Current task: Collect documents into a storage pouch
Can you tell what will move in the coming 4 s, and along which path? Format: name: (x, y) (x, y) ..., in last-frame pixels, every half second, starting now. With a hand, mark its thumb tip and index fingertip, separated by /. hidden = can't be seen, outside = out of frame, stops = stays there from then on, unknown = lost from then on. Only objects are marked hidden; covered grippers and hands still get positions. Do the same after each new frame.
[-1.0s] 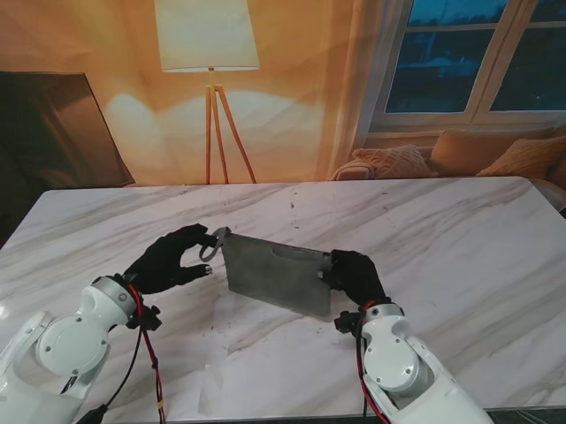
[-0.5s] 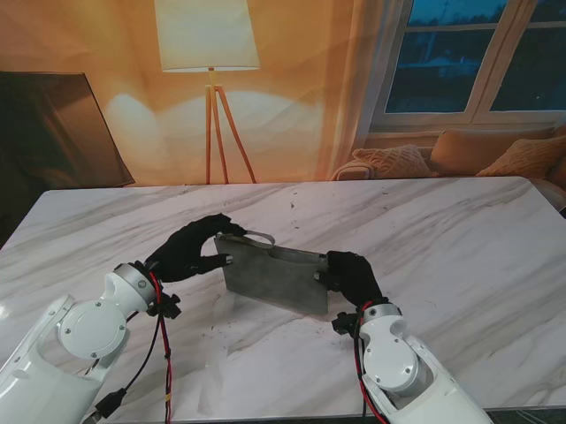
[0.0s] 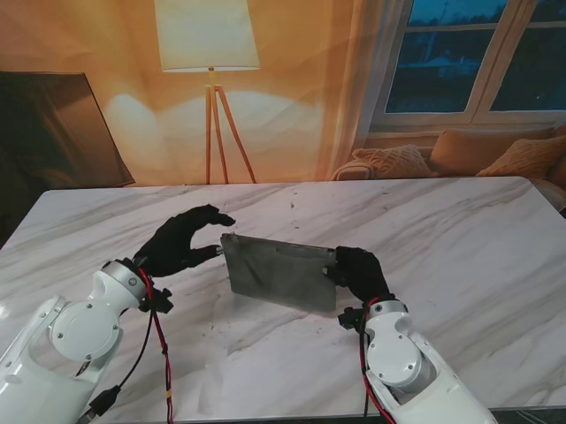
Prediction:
gray zippered pouch with strap: (280, 271) (293, 263) (296, 253) (307, 254) (308, 255) (309, 263) stops
left black-gloved robot hand: (220, 250)/(234, 222) (218, 254)/(231, 226) (221, 256)/(233, 229) (225, 258)/(236, 231) (233, 262)/(241, 238) (236, 264)/(244, 238) (238, 261)/(243, 233) (239, 265)/(242, 235) (239, 270)/(242, 239)
right black-gloved robot hand: (325, 270)/(329, 256) (335, 253)/(339, 240) (337, 232)/(341, 222) (344, 230)/(348, 218) (343, 236)/(351, 218) (350, 230)/(361, 208) (346, 233)/(352, 209) (338, 260)/(338, 230) (340, 272)/(337, 238)

